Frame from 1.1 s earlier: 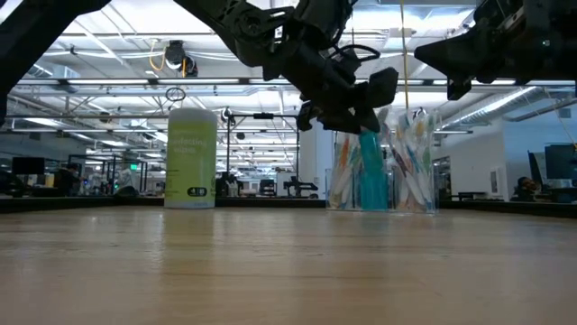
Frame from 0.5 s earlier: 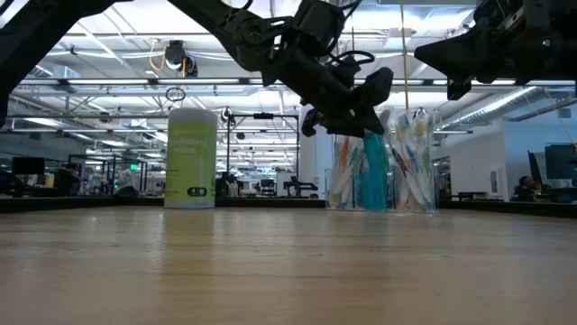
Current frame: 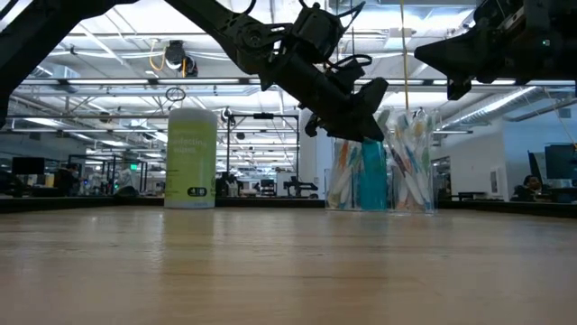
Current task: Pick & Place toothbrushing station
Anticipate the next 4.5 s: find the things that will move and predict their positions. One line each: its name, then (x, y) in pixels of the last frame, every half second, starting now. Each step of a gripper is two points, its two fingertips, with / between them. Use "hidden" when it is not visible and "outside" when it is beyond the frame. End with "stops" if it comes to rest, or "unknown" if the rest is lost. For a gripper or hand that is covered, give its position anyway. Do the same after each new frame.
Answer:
teal plastic container: (374, 167) (377, 185) (376, 187) stops
robot's left gripper: (372, 137)/(380, 135) (374, 136)/(385, 137) (375, 125)/(387, 126) (306, 59)/(307, 58) (203, 29)/(203, 29) (132, 5)/(131, 5) (124, 32)/(124, 32) (135, 48)/(134, 48) (127, 51)/(124, 49) (128, 50)/(123, 48)
robot's right gripper: (416, 51)/(416, 51) (416, 51)/(416, 51) (416, 52)/(416, 52) (425, 64)/(425, 64) (438, 68)/(438, 68) (459, 52)/(459, 52) (469, 63)/(469, 63) (474, 73)/(474, 73) (474, 85)/(474, 85) (474, 85)/(474, 85)

